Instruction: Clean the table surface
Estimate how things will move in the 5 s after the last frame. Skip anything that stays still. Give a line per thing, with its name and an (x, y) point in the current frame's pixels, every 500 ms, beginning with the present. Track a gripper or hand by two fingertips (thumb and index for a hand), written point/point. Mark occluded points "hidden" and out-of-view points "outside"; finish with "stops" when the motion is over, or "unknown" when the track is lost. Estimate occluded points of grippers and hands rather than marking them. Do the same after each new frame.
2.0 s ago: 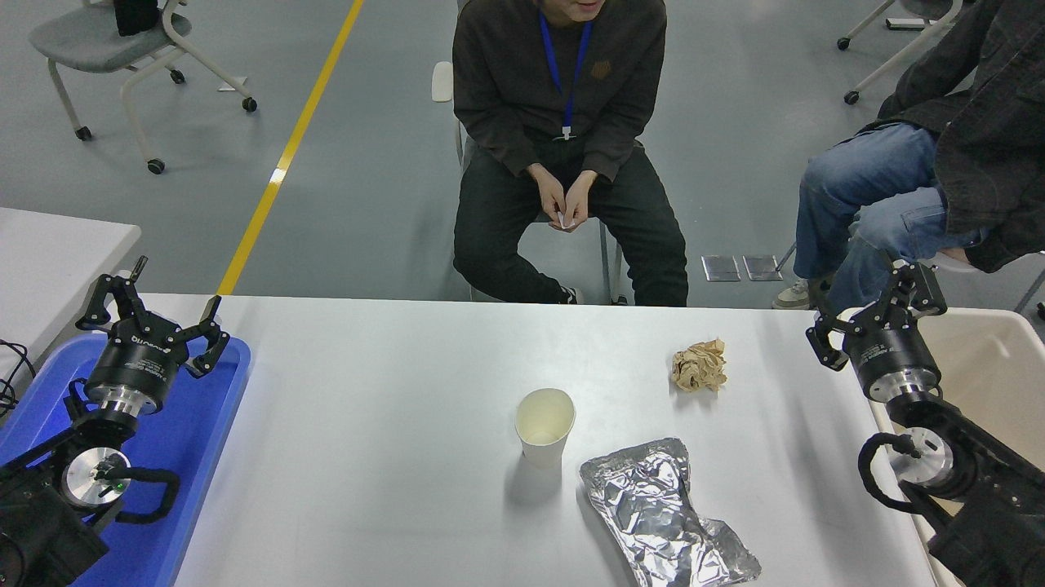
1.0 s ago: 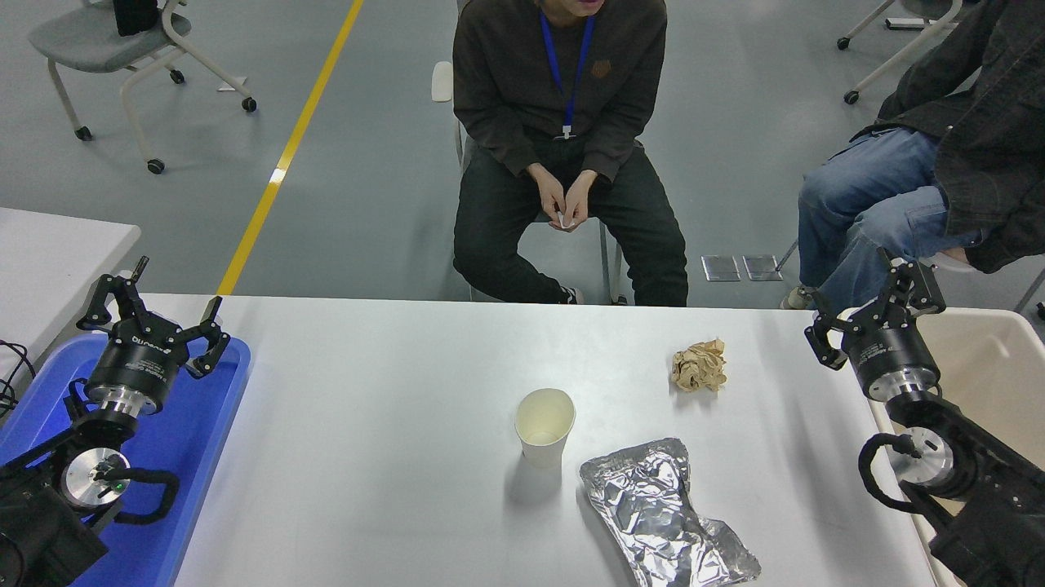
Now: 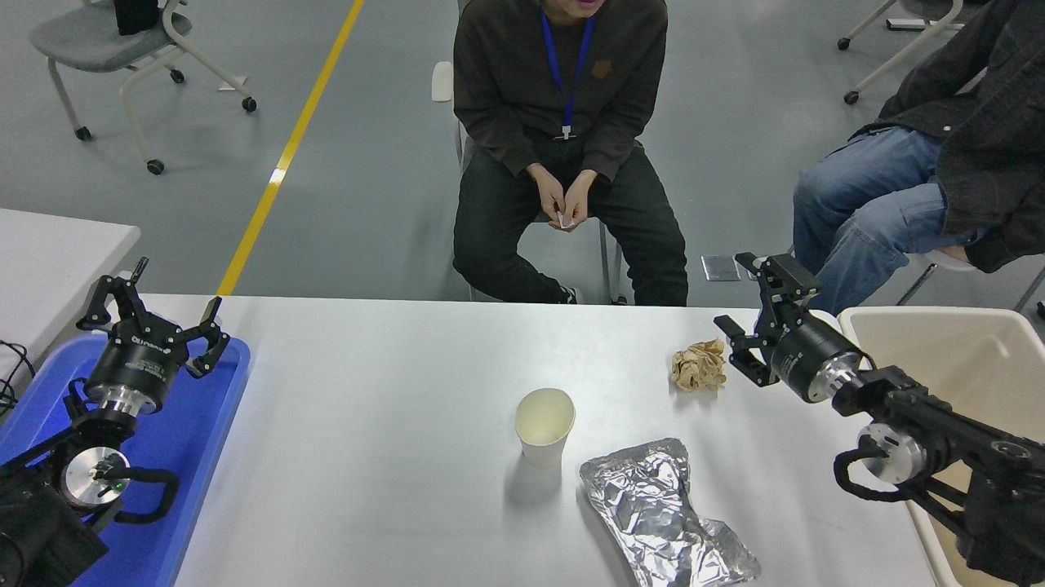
white paper cup: (544, 427) (544, 427) (544, 427) (544, 427) (544, 427) (544, 427) (542, 427) (533, 426) (529, 425) (530, 388) (562, 325)
robot's right gripper: (731, 256)/(712, 313) (642, 278)/(659, 328) (591, 332)/(637, 363) (531, 409)/(592, 418) (506, 414)/(568, 416) (514, 403)/(573, 406) (519, 422)/(551, 421) (536, 415)/(536, 415) (541, 423)/(541, 423) (541, 374)/(541, 374) (574, 297)/(574, 297)

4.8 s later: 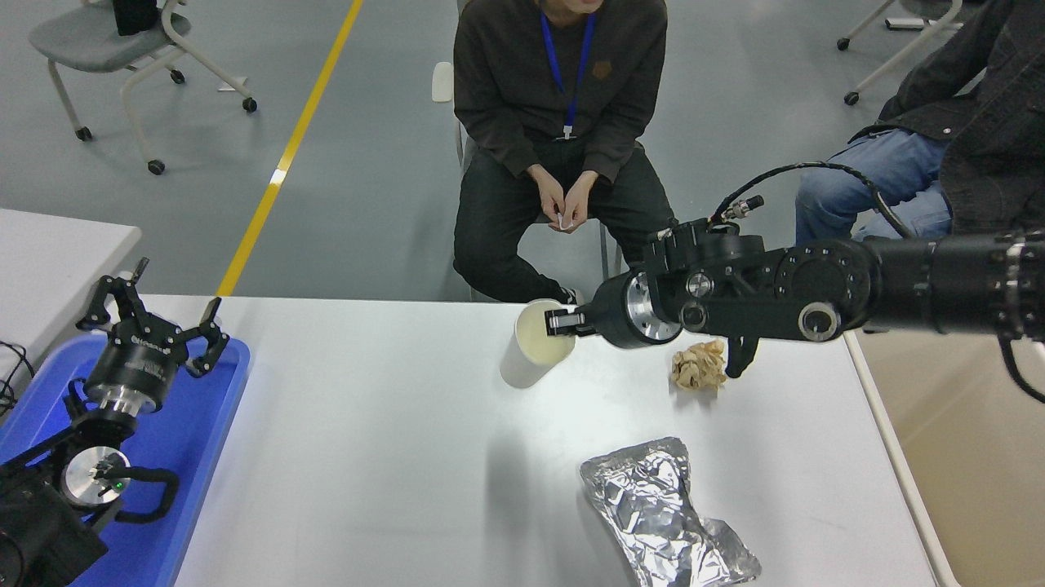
white paper cup: (537, 341) (596, 304) (675, 293) (776, 311) (885, 339) (947, 367) (975, 394) (994, 417) (1005, 433) (999, 432) hidden
robot's right gripper: (555, 325)/(555, 325) (608, 279)/(608, 279) (685, 271)/(685, 271) (792, 297)/(792, 297) (902, 331)/(902, 331) (976, 360)/(976, 360) (998, 382)/(998, 382) (1033, 408)/(1033, 408) (1043, 426)/(1043, 426) (998, 408)/outside (990, 396)/outside

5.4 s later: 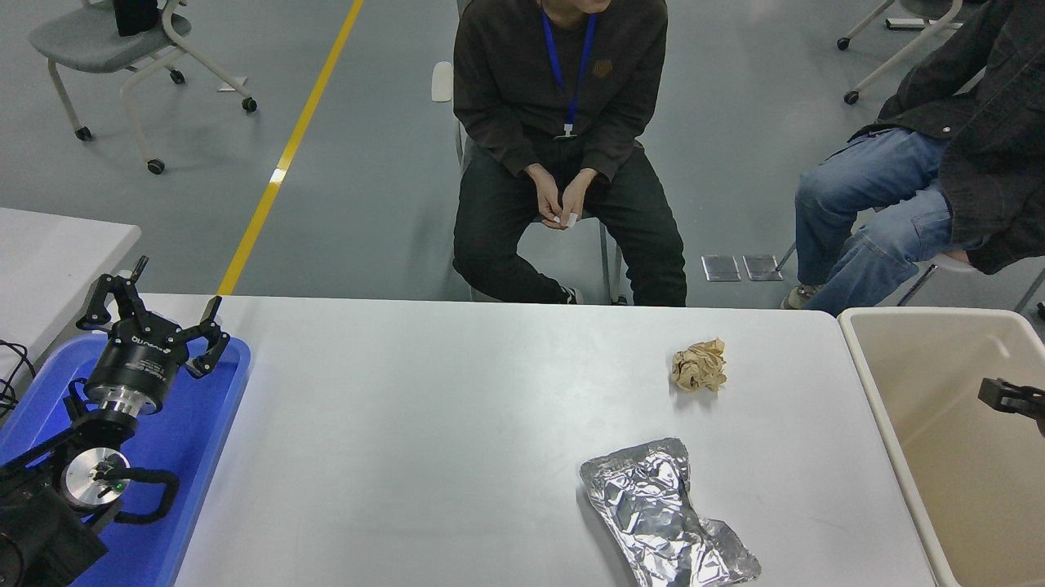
left hand: (560, 214)/(557, 225) (558, 214)/(555, 225) (562, 217)/(559, 229) (564, 207)/(560, 218) (566, 197)/(561, 207) (568, 209)/(565, 220) (567, 228)/(563, 240) (564, 228)/(558, 239) (563, 225)/(557, 235) (571, 228)/(566, 239) (582, 237)/(576, 248)
right hand: (565, 212)/(567, 223) (563, 214)/(567, 225) (567, 219)/(570, 229) (569, 209)/(572, 218) (571, 198)/(574, 209) (575, 209)/(576, 220) (574, 228)/(574, 240) (572, 228)/(574, 240) (574, 226)/(575, 237) (584, 229)/(581, 241) (595, 238)/(590, 250)
robot's right gripper: (995, 385)/outside (994, 381)/outside (965, 349)/(1013, 396) (926, 293)/(915, 351) (856, 262)/(809, 310) (815, 254)/(759, 295) (795, 258)/(736, 294) (796, 261)/(737, 296) (792, 267)/(736, 304) (741, 249)/(709, 303) (692, 280)/(701, 335)

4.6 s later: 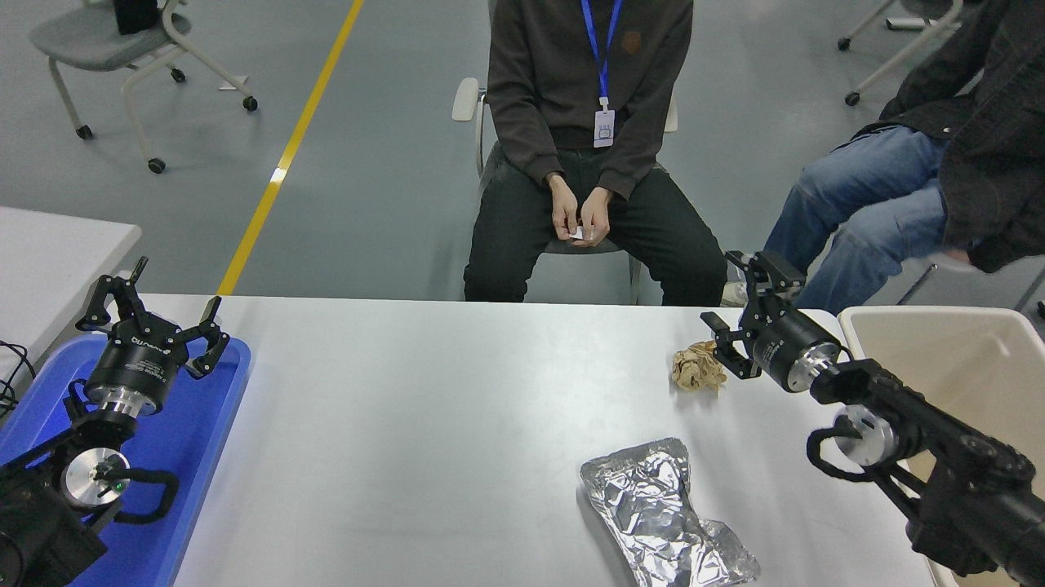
crumpled aluminum foil tray: (663, 518) (663, 518) (663, 518) (663, 518) (663, 518) (663, 518) (663, 518) (663, 518) (682, 523) (697, 486) (747, 422)
left hand: (573, 228)/(568, 240) (583, 239)/(577, 250) (587, 243)/(582, 255) (580, 237)/(574, 248) (566, 223)/(560, 233) (554, 206)/(548, 216) (573, 197)/(567, 207) (587, 189)/(581, 199) (581, 192)/(575, 202) (565, 202)/(557, 210) (579, 207)/(573, 217)
right hand: (586, 230)/(583, 241) (597, 240)/(592, 252) (601, 245)/(596, 257) (595, 240)/(590, 252) (583, 227)/(579, 238) (575, 211)/(571, 222) (596, 202)/(587, 214) (610, 193)/(600, 204) (606, 196)/(596, 207) (585, 209)/(578, 218) (596, 210)/(596, 222)
robot's right gripper: (732, 250)/(706, 305) (684, 289)/(701, 340) (663, 356)/(705, 385) (662, 419)/(712, 422) (633, 472)/(687, 458) (650, 493)/(704, 474) (645, 503)/(695, 482) (662, 502)/(688, 490) (692, 506)/(692, 506) (712, 468)/(712, 468) (758, 412)/(758, 412)

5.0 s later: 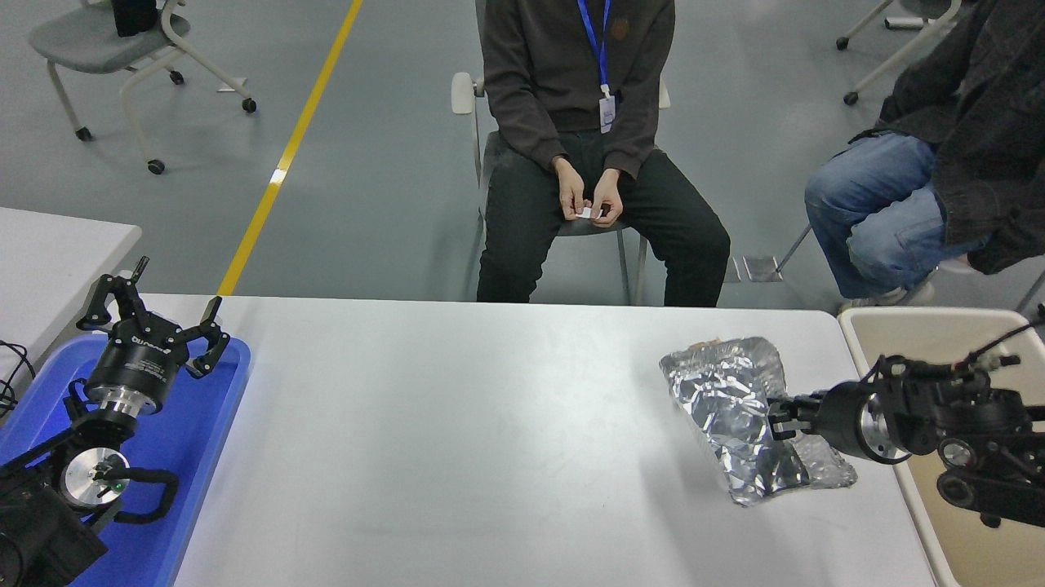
crumpled aluminum foil tray: (748, 421) (793, 373) (842, 329) (923, 330) (994, 364) (1019, 407) (1018, 445) (1001, 427) (993, 414) hidden hidden
robot's right gripper: (760, 410)/(760, 410) (807, 359)/(807, 359) (850, 318)/(850, 318) (935, 319)/(935, 319) (1008, 358)/(1008, 358) (1042, 401)/(1042, 401) outside (1019, 408)/(1019, 408) (1020, 404)/(1020, 404) (988, 403)/outside (993, 402)/outside

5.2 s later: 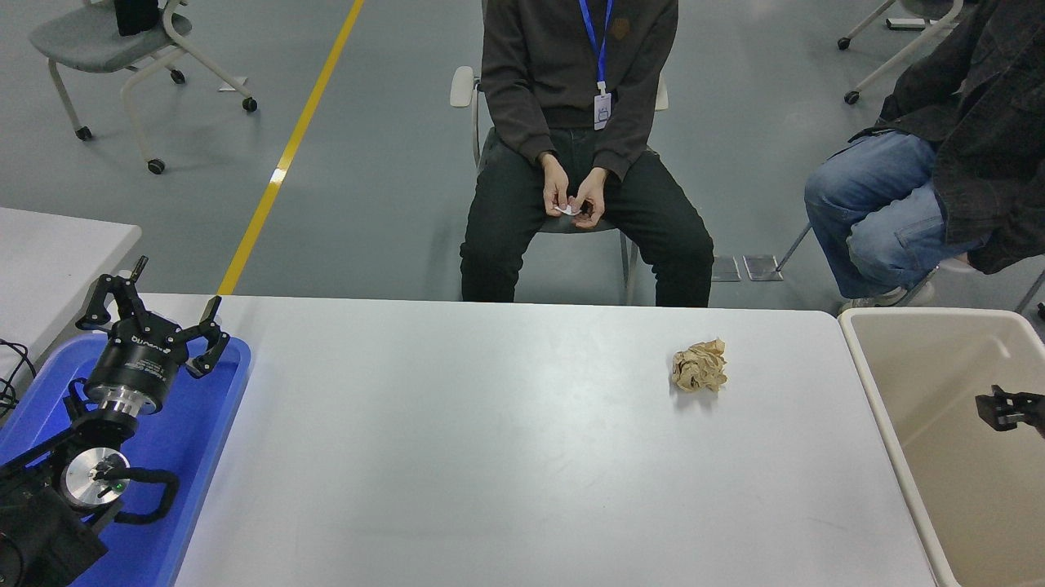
left hand: (563, 204)/(555, 212) (562, 201)/(554, 209) (563, 201)/(555, 209) (586, 199)/(580, 207) (614, 198)/(608, 206) (607, 199)/(600, 209) (603, 199)/(597, 209) (573, 199)/(567, 209) (561, 199)/(555, 209) (566, 197)/(560, 207) (581, 192)/(574, 201)
robot's right gripper: (991, 394)/outside (1003, 378)/outside (1008, 345)/outside (948, 289)/(986, 335) (883, 237)/(863, 294) (835, 225)/(796, 278) (840, 241)/(795, 288) (827, 259)/(783, 304) (818, 263)/(777, 308) (768, 266)/(751, 321) (717, 277)/(739, 324)

